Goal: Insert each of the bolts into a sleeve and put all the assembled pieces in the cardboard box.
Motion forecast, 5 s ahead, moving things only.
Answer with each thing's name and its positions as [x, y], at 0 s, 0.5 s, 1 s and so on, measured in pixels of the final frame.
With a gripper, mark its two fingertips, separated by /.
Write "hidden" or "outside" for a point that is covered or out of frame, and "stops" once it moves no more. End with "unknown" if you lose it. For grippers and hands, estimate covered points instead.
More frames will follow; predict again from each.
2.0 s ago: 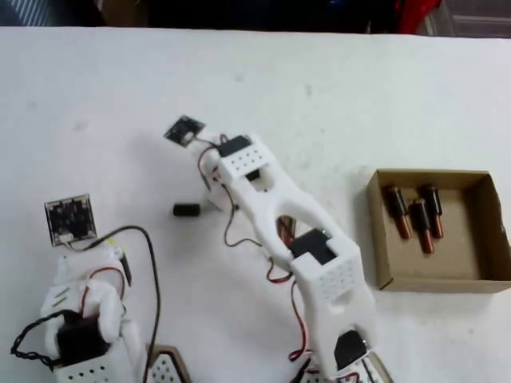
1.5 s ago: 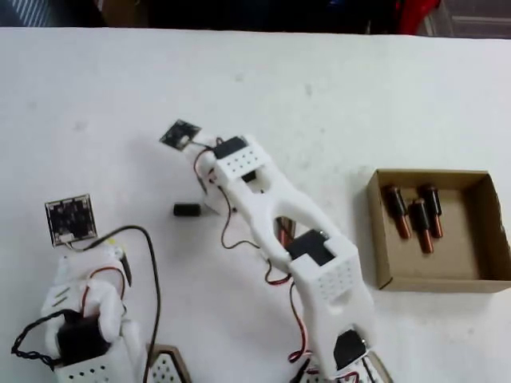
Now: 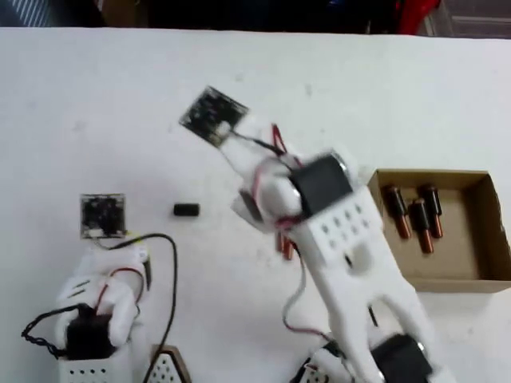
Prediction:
copper bolt: [281, 224] [281, 224] [281, 224] [281, 224] [281, 224] [281, 224] [279, 224] [270, 222] [261, 220] [249, 219] [218, 220]
left gripper: [123, 234]/[130, 235] [146, 224]/[153, 225] [160, 217]/[167, 219] [187, 209]/[199, 212] [231, 201]/[250, 204] [252, 204]/[273, 206] [263, 209]/[283, 210] [258, 209]/[275, 210] [254, 208]/[266, 209] [245, 209]/[254, 210] [217, 211]/[227, 213]
right gripper: [255, 190]/[267, 181] [292, 211]/[304, 203] [309, 227]/[322, 220] [318, 232]/[331, 225] [339, 228]/[352, 224] [347, 226]/[360, 223] [349, 225]/[363, 223] [346, 226]/[359, 223] [342, 226]/[356, 223] [333, 228]/[347, 225] [302, 237]/[315, 230]

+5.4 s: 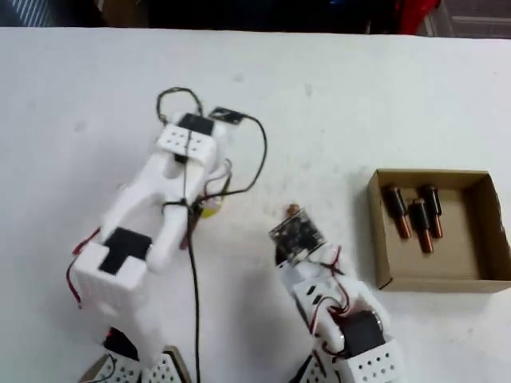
black sleeve: hidden hidden [247, 214] [229, 217] [209, 218] hidden hidden hidden hidden [221, 211] [222, 212]
copper bolt: [193, 221] [183, 202] [177, 177] [186, 135] [198, 133] [207, 146] [217, 159] [221, 164] [219, 168] [211, 164] [213, 162]
left gripper: [194, 212]/[205, 215] [181, 192]/[193, 194] [173, 166]/[186, 168] [183, 130]/[200, 132] [192, 130]/[211, 134] [201, 142]/[220, 147] [211, 155]/[229, 159] [215, 160]/[233, 165] [212, 163]/[231, 168] [204, 158]/[223, 163] [206, 156]/[225, 160]
right gripper: [277, 243]/[289, 235] [257, 226]/[272, 217] [238, 212]/[255, 203] [220, 216]/[236, 207] [201, 217]/[218, 206] [206, 215]/[223, 203] [211, 212]/[228, 201] stops

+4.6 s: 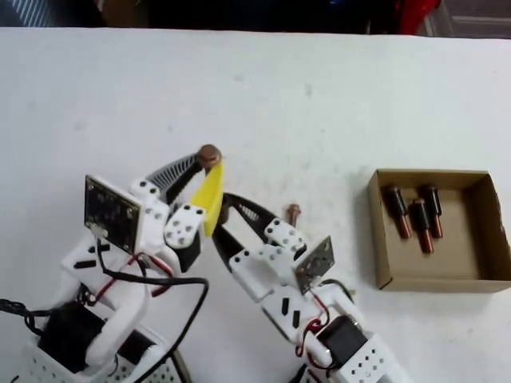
black sleeve: [221, 211] [222, 212] hidden hidden hidden hidden [225, 214] [237, 209] [275, 199] [324, 179] [368, 158]
copper bolt: [209, 163] [214, 161] [217, 170] [220, 181] [224, 192] [221, 201] [221, 206] [237, 203] [275, 193] [324, 176] [368, 162]
left gripper: [202, 157]/[221, 162] [207, 156]/[226, 160] [210, 164]/[230, 169] [213, 176]/[232, 181] [216, 187]/[235, 192] [205, 178]/[233, 186] [189, 166]/[222, 175] [145, 164]/[167, 170] [108, 185]/[113, 187] [125, 204]/[131, 206] [145, 218]/[151, 221]
right gripper: [212, 208]/[228, 198] [213, 210]/[230, 200] [213, 211]/[231, 200] [214, 211]/[231, 200] [214, 211]/[232, 200] [214, 212]/[232, 201] [215, 210]/[233, 200] [227, 205]/[245, 196] [265, 194]/[285, 187] [315, 175]/[335, 172] [360, 160]/[378, 159]

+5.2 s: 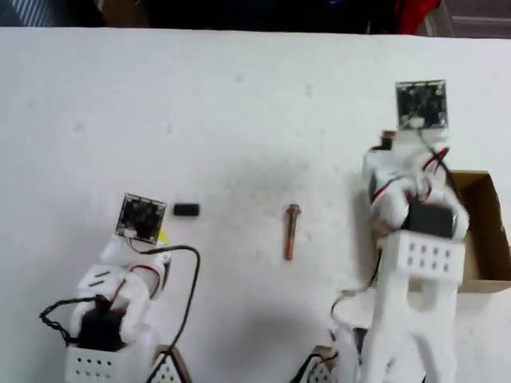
black sleeve: [386, 150] hidden hidden hidden hidden hidden [386, 223] stops
copper bolt: [386, 156] hidden hidden hidden hidden hidden [390, 231] stops
left gripper: [153, 224]/[160, 227] [155, 229]/[161, 232] [157, 234]/[163, 236] [150, 236]/[156, 238] [137, 237]/[143, 239] [123, 239]/[130, 240] [104, 243]/[111, 242] [91, 247]/[99, 246] stops
right gripper: [378, 154]/[394, 154] [404, 191]/[418, 192] [396, 215]/[410, 212] [374, 211]/[389, 206] [350, 197]/[369, 190] [313, 188]/[334, 179] [239, 203]/[257, 187] [200, 216]/[211, 195] [186, 222]/[190, 199] stops

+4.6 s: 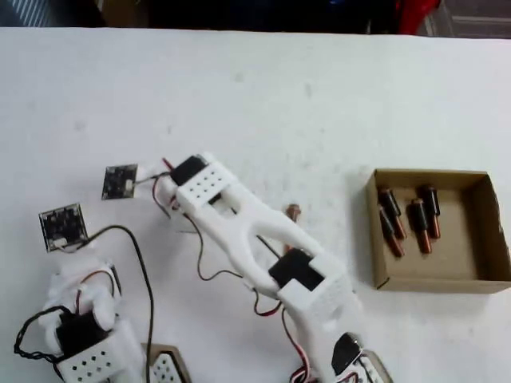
right gripper: [185, 222]/[188, 199] [184, 222]/[186, 200] [184, 219]/[186, 202] [183, 216]/[185, 202] [185, 199]/[188, 186] [219, 169]/[227, 157] [261, 188]/[274, 177] [270, 203]/[285, 193] [256, 202]/[272, 191] [247, 201]/[265, 191] [250, 206]/[268, 196]

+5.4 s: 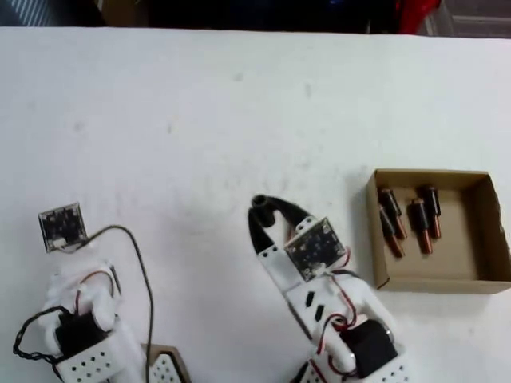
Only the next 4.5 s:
black sleeve: [263, 211] [254, 200] [262, 186] [315, 164] [332, 162] [358, 162] [373, 162] [378, 163] stops
left gripper: [89, 247]/[97, 247] [98, 242]/[105, 241] [131, 235]/[138, 236] [142, 230]/[149, 231] [159, 210]/[167, 212] [210, 198]/[223, 201] [254, 202]/[270, 205] [280, 212]/[296, 214] [284, 213]/[301, 212] [283, 207]/[301, 207]
right gripper: [252, 211]/[270, 201] [243, 200]/[262, 191] [251, 186]/[271, 177] [305, 161]/[327, 158] [321, 158]/[343, 156] [347, 157]/[369, 156] [363, 156]/[385, 157] [368, 156]/[390, 157] stops

